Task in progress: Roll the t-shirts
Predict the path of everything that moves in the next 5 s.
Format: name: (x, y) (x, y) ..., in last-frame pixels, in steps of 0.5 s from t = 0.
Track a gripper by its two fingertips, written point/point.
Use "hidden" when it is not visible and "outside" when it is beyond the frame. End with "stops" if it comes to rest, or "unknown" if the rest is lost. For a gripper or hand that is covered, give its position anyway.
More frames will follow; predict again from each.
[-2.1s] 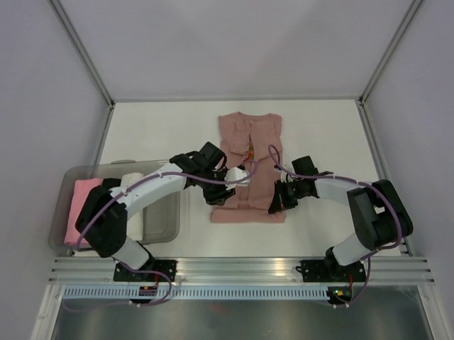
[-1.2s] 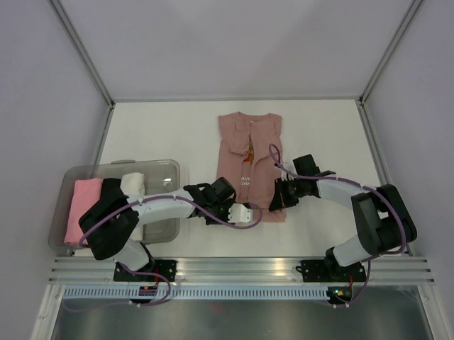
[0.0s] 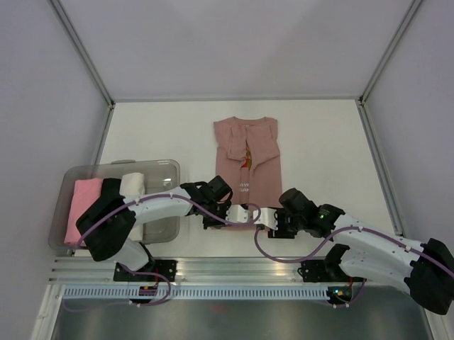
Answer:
robot's left gripper: (220, 227)/(220, 227) (218, 227)/(218, 227) (215, 234)/(215, 234) (215, 227)/(215, 227) (215, 225)/(215, 225) (215, 223)/(216, 224) (212, 209)/(213, 214) (213, 191)/(214, 199) (213, 216)/(210, 228) (213, 210)/(211, 221) (213, 211)/(211, 222)
robot's right gripper: (276, 233)/(275, 220) (277, 228)/(276, 227) (278, 239)/(278, 239) (279, 231)/(280, 225) (271, 216)/(271, 216) (270, 227)/(270, 227) (265, 225)/(265, 225) stops

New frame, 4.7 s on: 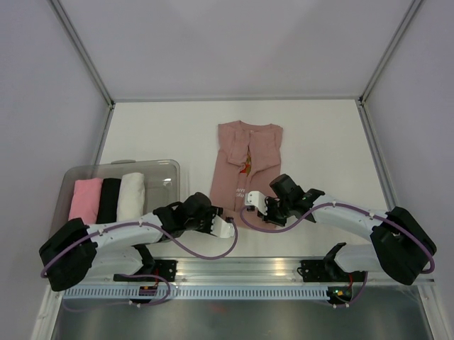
robot's left gripper: (213, 209)/(211, 220) (214, 210)/(212, 221) (214, 216)/(214, 216) (213, 222)/(213, 222) (212, 223)/(212, 223) (214, 217)/(213, 227) (216, 212)/(214, 233) (213, 227)/(213, 227) (215, 228)/(215, 228) (215, 220)/(215, 220) (216, 216)/(216, 219)
robot's right gripper: (265, 222)/(265, 222) (266, 222)/(266, 222) (270, 222)/(270, 212) (271, 235)/(269, 224) (267, 229)/(267, 229) (273, 233)/(273, 233) (271, 221)/(271, 221) (271, 221)/(271, 221) (274, 221)/(274, 221) (278, 216)/(279, 212) (263, 216)/(263, 216)

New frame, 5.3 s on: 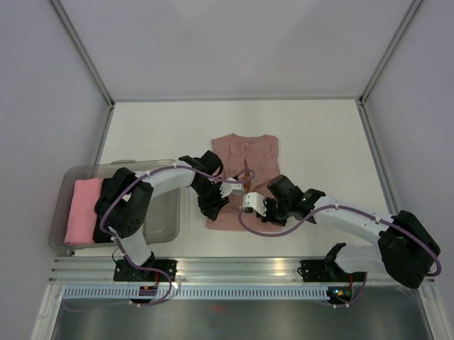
robot's left gripper: (214, 212)/(215, 219) (210, 192)/(212, 204) (218, 213)/(217, 229) (218, 218)/(218, 226) (216, 218)/(216, 218) (216, 221)/(216, 221) (213, 228)/(213, 229) (213, 222)/(213, 225) (212, 215)/(212, 221) (217, 214)/(217, 224) (217, 214)/(217, 214)
robot's right gripper: (266, 221)/(266, 221) (268, 216)/(268, 216) (268, 215)/(268, 215) (267, 214)/(267, 214) (275, 216)/(276, 204) (273, 228)/(274, 213) (273, 231)/(273, 231) (274, 227)/(274, 227) (273, 226)/(273, 226) (273, 222)/(273, 222) (274, 207)/(276, 201)

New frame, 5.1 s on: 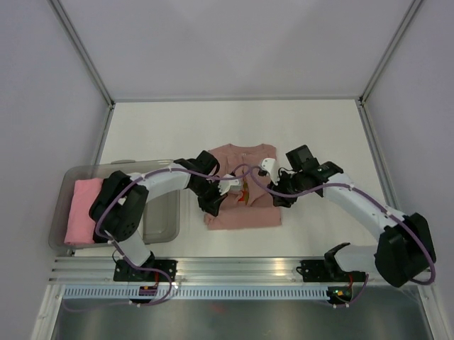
robot's left gripper: (217, 214)/(217, 214) (219, 211)/(219, 211) (218, 206)/(219, 209) (216, 190)/(218, 200) (216, 212)/(216, 226) (218, 212)/(217, 221) (218, 211)/(218, 211) (218, 210)/(218, 210) (217, 211)/(217, 211) (215, 223)/(215, 223) (214, 209)/(214, 215)
robot's right gripper: (274, 204)/(276, 197) (263, 205)/(263, 205) (264, 210)/(264, 210) (264, 209)/(264, 209) (263, 205)/(263, 205) (263, 204)/(263, 204) (274, 216)/(276, 207) (271, 222)/(272, 209) (273, 218)/(273, 218) (275, 227)/(275, 227) (274, 216)/(274, 216)

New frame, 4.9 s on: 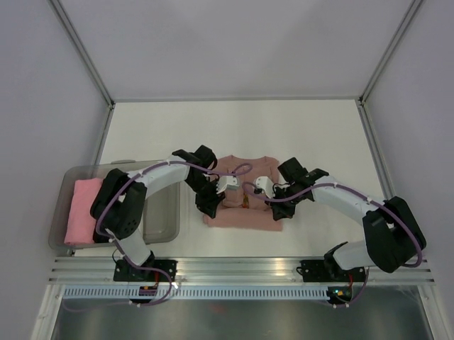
robot's left gripper: (214, 212)/(215, 217) (213, 201)/(214, 211) (212, 209)/(212, 209) (212, 210)/(212, 210) (211, 209)/(211, 209) (209, 205)/(211, 209) (209, 184)/(211, 196) (210, 207)/(209, 226) (215, 199)/(213, 217) (215, 208)/(215, 208) (215, 213)/(215, 213)
robot's right gripper: (274, 218)/(274, 218) (273, 213)/(273, 213) (272, 208)/(274, 205) (258, 210)/(258, 210) (255, 209)/(255, 209) (256, 206)/(256, 206) (255, 204)/(255, 204) (255, 205)/(255, 205) (255, 205)/(255, 205) (258, 198)/(261, 195) (265, 214)/(267, 202)

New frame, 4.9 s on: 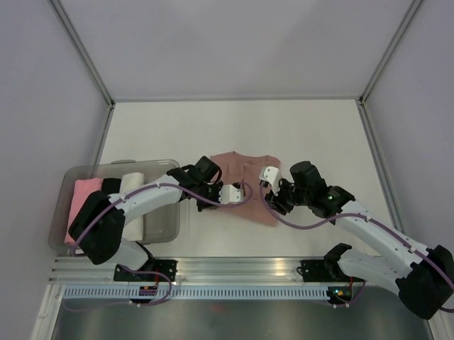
dusty pink t-shirt: (245, 186) (241, 190) (238, 193) (235, 202) (236, 203) (239, 200) (240, 198) stops
robot's left gripper: (216, 207)/(216, 207) (212, 216)/(212, 216) (212, 216)/(212, 216) (206, 226)/(206, 226) (210, 215)/(209, 217) (207, 206)/(207, 208) (207, 207)/(207, 207) (206, 206)/(207, 206) (202, 196)/(206, 203) (208, 194)/(210, 212) (211, 199)/(210, 222)
robot's right gripper: (266, 206)/(270, 197) (262, 233)/(262, 219) (266, 224)/(266, 224) (266, 230)/(266, 230) (268, 222)/(268, 222) (269, 218)/(270, 214) (271, 197)/(274, 192) (251, 209)/(251, 209) stops

